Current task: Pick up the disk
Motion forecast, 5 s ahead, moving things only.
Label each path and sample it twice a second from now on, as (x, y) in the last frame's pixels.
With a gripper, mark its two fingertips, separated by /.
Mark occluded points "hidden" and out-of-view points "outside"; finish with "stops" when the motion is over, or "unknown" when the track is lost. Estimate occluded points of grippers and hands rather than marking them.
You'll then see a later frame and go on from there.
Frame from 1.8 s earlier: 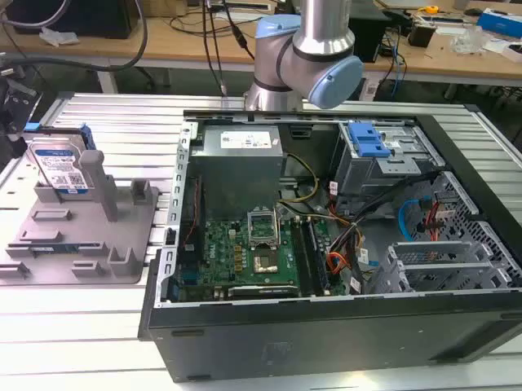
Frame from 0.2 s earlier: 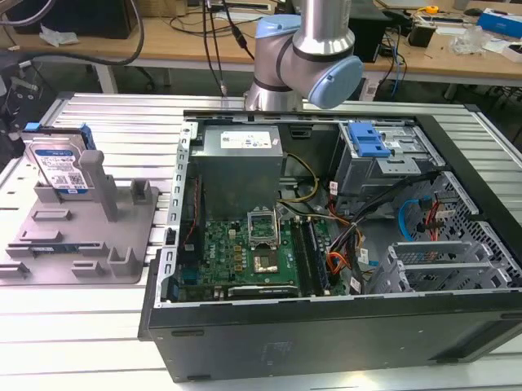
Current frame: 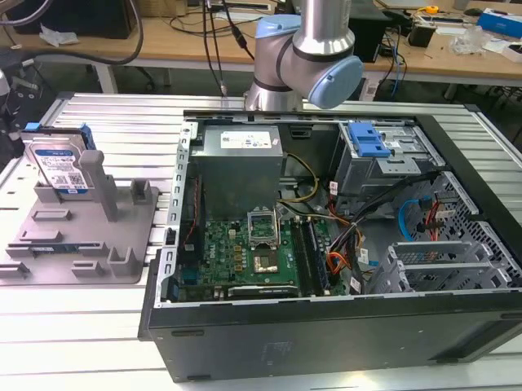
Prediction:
black gripper: (18, 157)/(22, 150) (17, 158)/(21, 151) (15, 159)/(21, 151) (11, 160)/(23, 151) (7, 161)/(26, 150) (3, 162)/(30, 149) (0, 164)/(32, 148) (2, 166)/(32, 148) (6, 169)/(32, 148) (10, 169)/(32, 148) (13, 170)/(32, 148)

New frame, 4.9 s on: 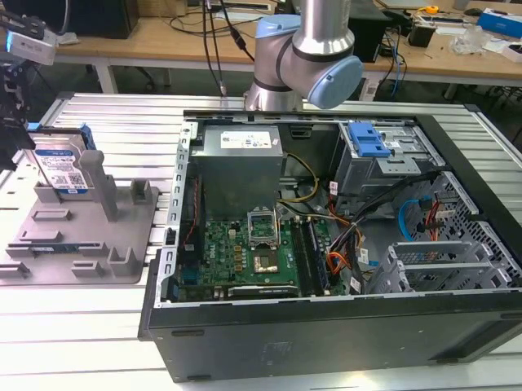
black gripper: (13, 170)/(32, 148) (15, 170)/(32, 148) (16, 168)/(33, 147) (18, 165)/(34, 145) (26, 152)/(41, 134) (34, 139)/(48, 123) (28, 134)/(41, 118) (21, 132)/(35, 116) (20, 132)/(34, 116) (21, 134)/(35, 118) (23, 137)/(37, 120)

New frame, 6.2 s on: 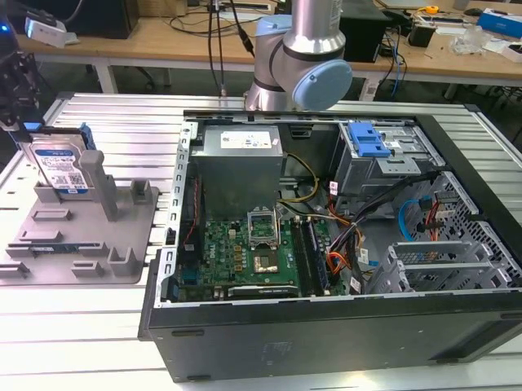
hard disk in blue caddy: (59, 161) (59, 161) (59, 161) (59, 161) (59, 161) (58, 161) (58, 161) (58, 161) (56, 155) (52, 144) (48, 131)
black gripper: (27, 143)/(41, 125) (29, 145)/(41, 129) (31, 148)/(42, 133) (33, 150)/(43, 137) (35, 152)/(43, 140) (36, 153)/(43, 141) (36, 153)/(42, 143) (37, 154)/(42, 144) (33, 147)/(38, 137) (27, 136)/(32, 126) (18, 119)/(23, 109)

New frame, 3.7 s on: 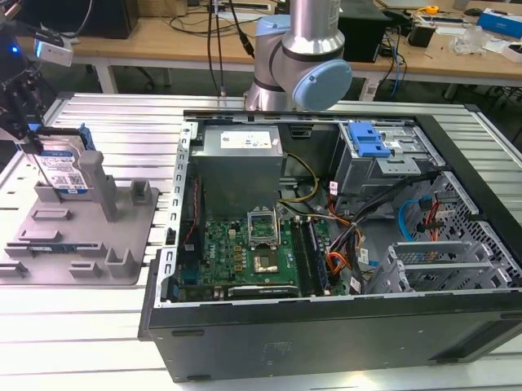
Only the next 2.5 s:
hard disk in blue caddy: (58, 161) (54, 150) (51, 139) (45, 125) (38, 106) (30, 85)
black gripper: (37, 154)/(42, 144) (31, 143)/(35, 133) (24, 131)/(29, 121) (13, 111)/(18, 101) (5, 87)/(9, 77) (0, 59)/(0, 51)

